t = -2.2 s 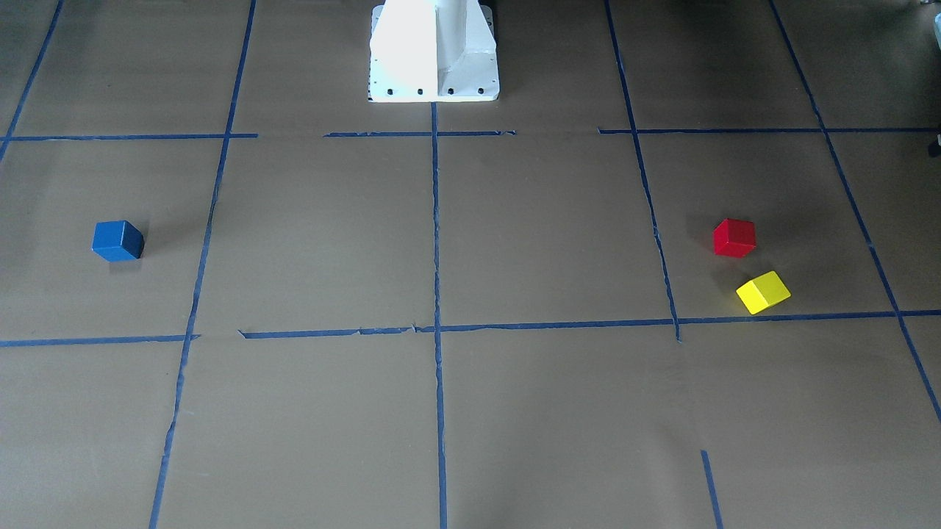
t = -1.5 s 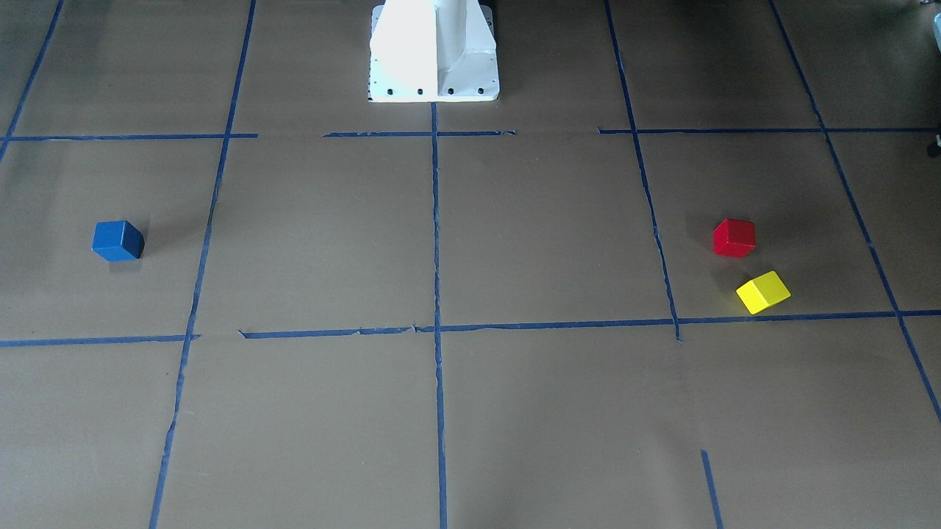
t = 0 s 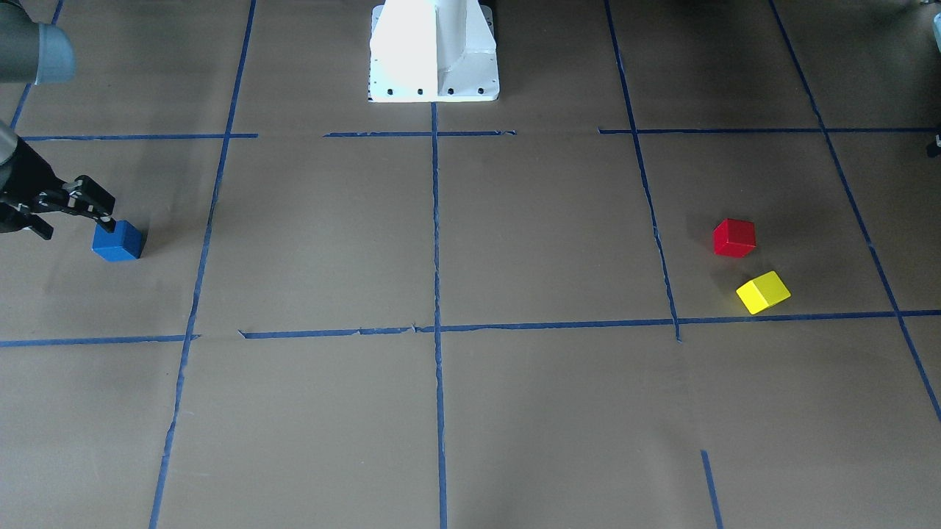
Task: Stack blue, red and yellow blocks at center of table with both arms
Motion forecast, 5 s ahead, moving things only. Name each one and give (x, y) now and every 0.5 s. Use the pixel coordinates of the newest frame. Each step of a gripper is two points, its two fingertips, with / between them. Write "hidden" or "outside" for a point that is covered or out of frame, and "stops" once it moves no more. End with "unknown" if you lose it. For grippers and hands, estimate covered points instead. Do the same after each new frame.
blue block: (118, 241) (118, 241) (124, 244) (142, 252) (178, 264) (300, 264) (423, 264) hidden hidden hidden (435, 262)
robot's right gripper: (130, 233)/(73, 238) (135, 237)/(79, 241) (143, 239)/(90, 243) (142, 245)/(111, 248) (206, 264)/(174, 269) (329, 274)/(296, 275) (439, 272)/(408, 270) (453, 268)/(424, 267) (463, 266)/(413, 265) (442, 288)/(386, 287) (301, 318)/(239, 322)

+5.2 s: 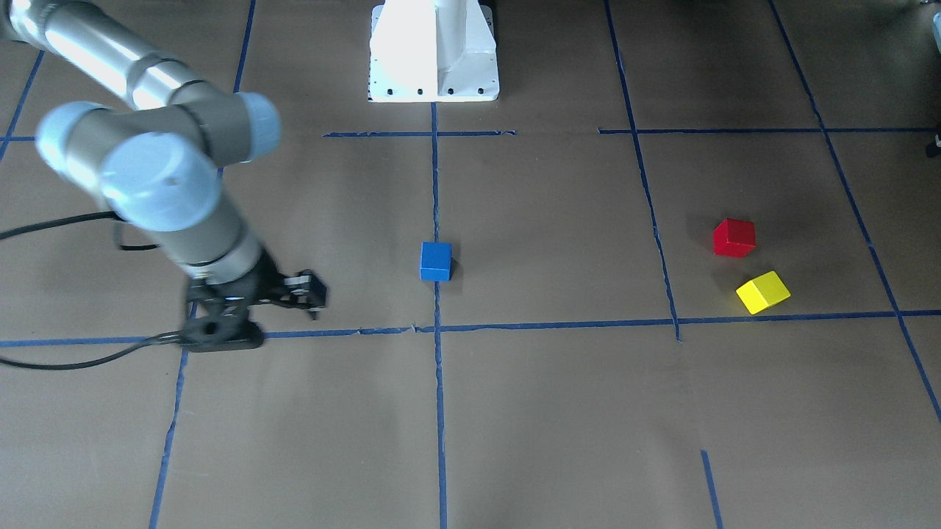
red block: (734, 238) (734, 238) (734, 238) (734, 238) (734, 238) (734, 238) (734, 238) (734, 238) (731, 239) (728, 241) (676, 239)
robot's left gripper: outside/(929, 152) outside/(930, 156) outside/(937, 169) outside (920, 212)/(863, 195) (819, 222)/(768, 213) (772, 222)/(725, 216) (759, 233)/(712, 228) (752, 241)/(707, 236) (740, 244)/(712, 241) (714, 252)/(686, 247)
robot's right gripper: (217, 317)/(152, 325) (27, 261)/outside outside outside stops

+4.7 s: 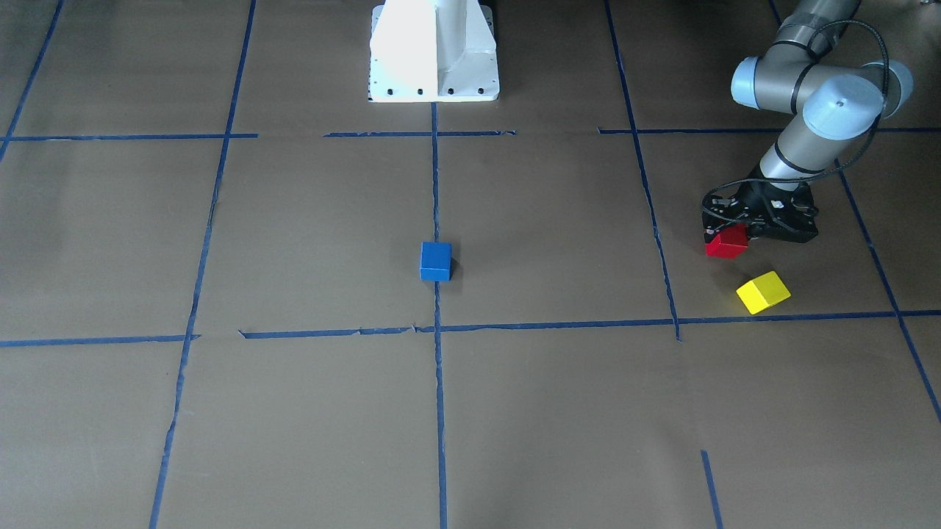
red block: (726, 241) (644, 238) (562, 234) (498, 234) (475, 239) (452, 243) (435, 246) stops
robot's left gripper: (735, 245)/(707, 242) (687, 258)/(659, 254) (577, 247)/(547, 245) (477, 234)/(445, 234) (446, 247)/(415, 248) (449, 250)/(417, 251) (451, 251)/(420, 251) (453, 251)/(421, 251) (456, 249)/(411, 249) (465, 255)/(410, 254) (591, 262)/(533, 255)

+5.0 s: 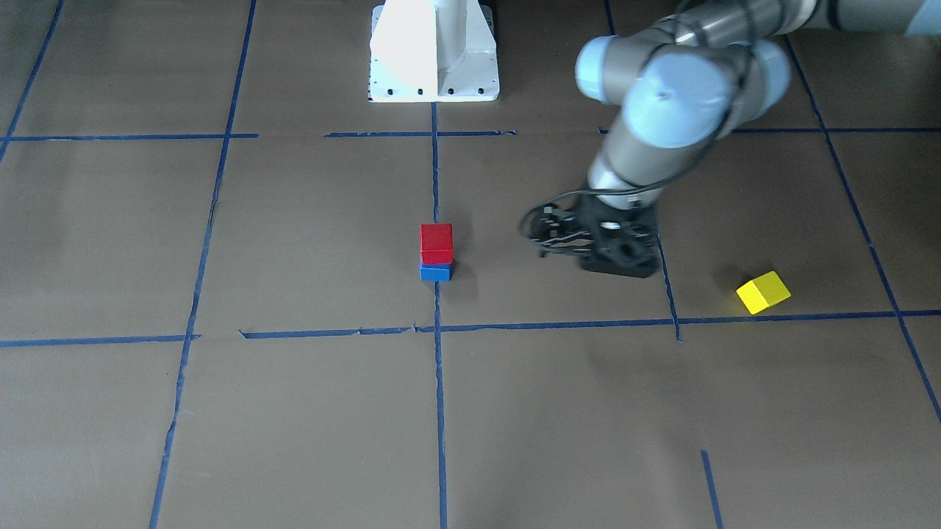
yellow block: (763, 292) (763, 292) (763, 292) (763, 292) (764, 292) (765, 291) (766, 291) (663, 275) (557, 259) (486, 243) (449, 232)
robot's left gripper: (602, 261)/(544, 254) (740, 243)/(686, 245) (786, 246)/(737, 256) (789, 267)/(742, 276) (790, 281)/(744, 290) (779, 292)/(748, 298) (765, 295)/(738, 299) (692, 304)/(660, 305) (570, 271)/(534, 271) (479, 239)/(445, 239) (463, 239)/(429, 240)

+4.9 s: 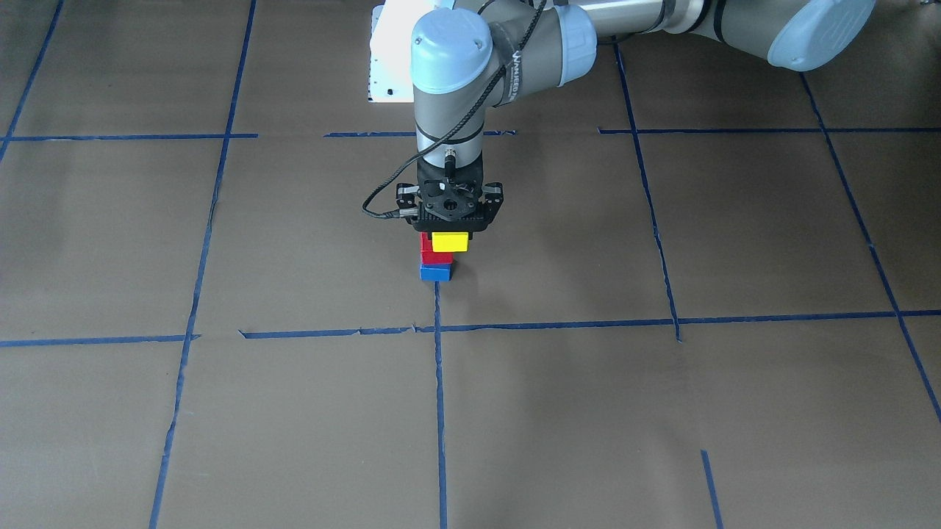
robot's left gripper: (464, 238)/(430, 239) (462, 240)/(428, 241) (455, 238)/(422, 240) (452, 238)/(419, 240) (452, 237)/(419, 239) (456, 235)/(414, 238) (478, 229)/(418, 232) (641, 237)/(578, 232) (869, 234)/(804, 222) outside/(922, 171) outside/(932, 154)

